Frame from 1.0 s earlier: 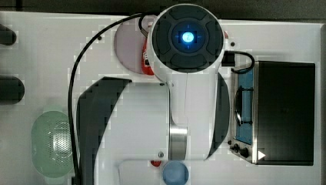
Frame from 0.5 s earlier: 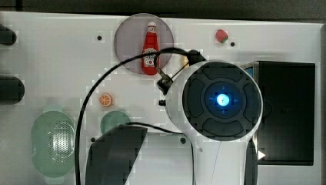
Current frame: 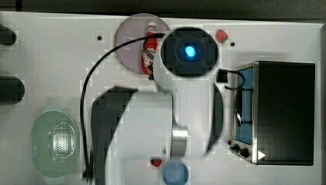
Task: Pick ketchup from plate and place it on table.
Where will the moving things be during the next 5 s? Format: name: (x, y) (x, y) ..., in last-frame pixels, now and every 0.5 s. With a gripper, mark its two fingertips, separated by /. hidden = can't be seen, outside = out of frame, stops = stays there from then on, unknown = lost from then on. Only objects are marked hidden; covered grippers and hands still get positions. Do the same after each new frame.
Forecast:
red ketchup bottle: (150, 50) hidden hidden hidden hidden hidden hidden hidden hidden (178, 37) (185, 71)
gripper: (184, 100)/(160, 78) (169, 89)/(147, 75) (168, 71)/(144, 64) (168, 47)/(145, 44) (162, 57)/(141, 55) (160, 56)/(141, 55) (159, 51)/(145, 50) (159, 49)/(145, 48) (161, 41)/(145, 38) (183, 40)/(160, 35) (194, 90)/(175, 84)

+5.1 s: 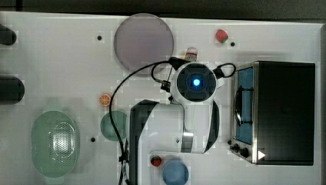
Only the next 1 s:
gripper: (193, 95)/(175, 90) (184, 117)/(169, 112) (185, 118)/(164, 112)

